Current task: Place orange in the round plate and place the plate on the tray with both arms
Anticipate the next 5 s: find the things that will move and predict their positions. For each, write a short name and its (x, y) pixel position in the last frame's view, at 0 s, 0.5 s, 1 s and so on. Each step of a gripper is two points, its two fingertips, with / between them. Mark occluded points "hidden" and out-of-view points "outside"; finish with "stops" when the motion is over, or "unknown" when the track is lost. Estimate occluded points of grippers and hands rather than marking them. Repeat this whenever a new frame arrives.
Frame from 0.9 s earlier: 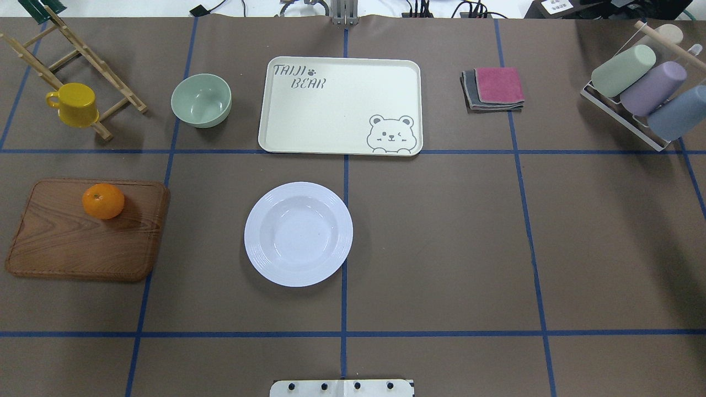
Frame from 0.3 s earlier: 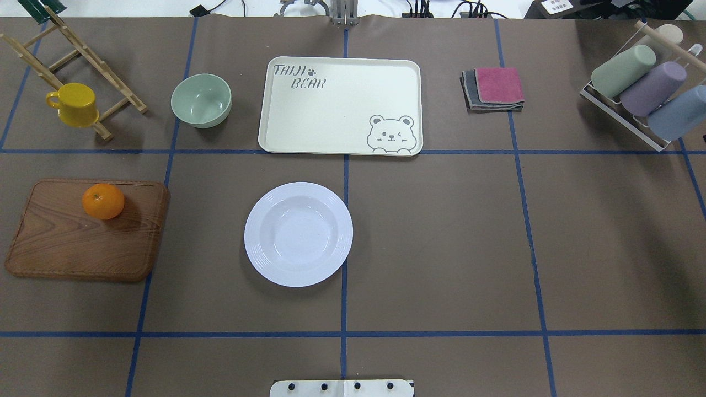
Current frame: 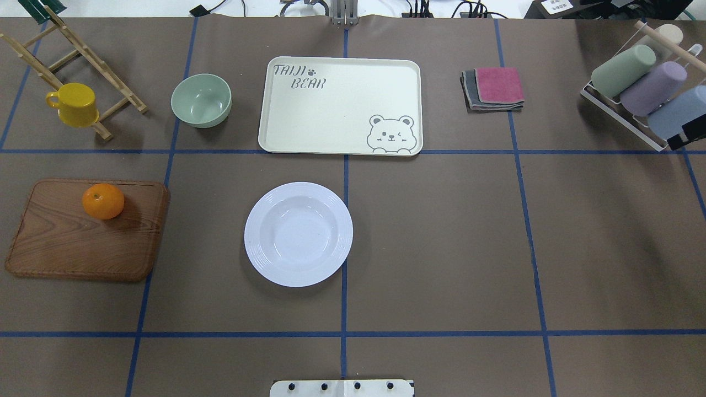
orange: (104, 201) (104, 201) (104, 201) (104, 201) (104, 201) (104, 201) (104, 201) (120, 198) (183, 179) (247, 197) (273, 221)
robot's left gripper: outside outside/(27, 161) (27, 164)/(72, 163) (59, 173)/(104, 172) (76, 178)/(118, 178) (83, 192)/(124, 190) (81, 202)/(121, 201) (98, 201)/(131, 198) (165, 184)/(198, 176) (236, 204)/(269, 195) (262, 228)/(296, 220)
robot's right gripper: (670, 147)/(705, 141) (617, 135)/(643, 145) (567, 127)/(596, 138) (489, 143)/(517, 159) (459, 148)/(487, 167) (453, 153)/(480, 173) (451, 155)/(479, 174) (429, 169)/(455, 185) (374, 207)/(401, 218) (352, 217)/(380, 226) (347, 216)/(375, 226)

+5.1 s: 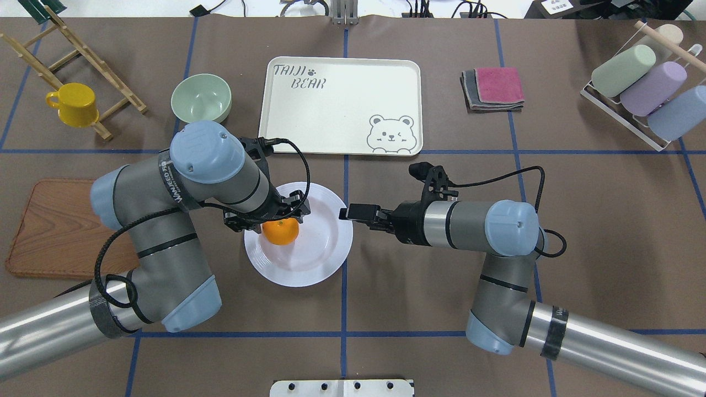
orange: (280, 228) (280, 229) (279, 227) (267, 218) (274, 165) (281, 113) (307, 81) (330, 88) (335, 99) (345, 116) (341, 116)
white round plate: (298, 234) (296, 234) (290, 234) (277, 222) (288, 173) (299, 123) (326, 94) (343, 101) (342, 108) stops
robot's left gripper: (261, 227)/(298, 219) (242, 207)/(284, 197) (190, 180)/(234, 171) (125, 153)/(169, 148) (78, 137)/(122, 134) (47, 125)/(92, 126) (38, 122)/(84, 124) (37, 121)/(82, 123) (34, 120)/(80, 122) outside/(33, 138) outside
robot's right gripper: (341, 215)/(369, 225) (325, 217)/(354, 227) (310, 227)/(338, 236) (307, 219)/(313, 222) (298, 211)/(300, 211) (317, 147)/(318, 148) (365, 102)/(365, 104) (369, 116)/(369, 118) (389, 120)/(411, 134) (493, 76)/(536, 83) (615, 69)/(661, 64)

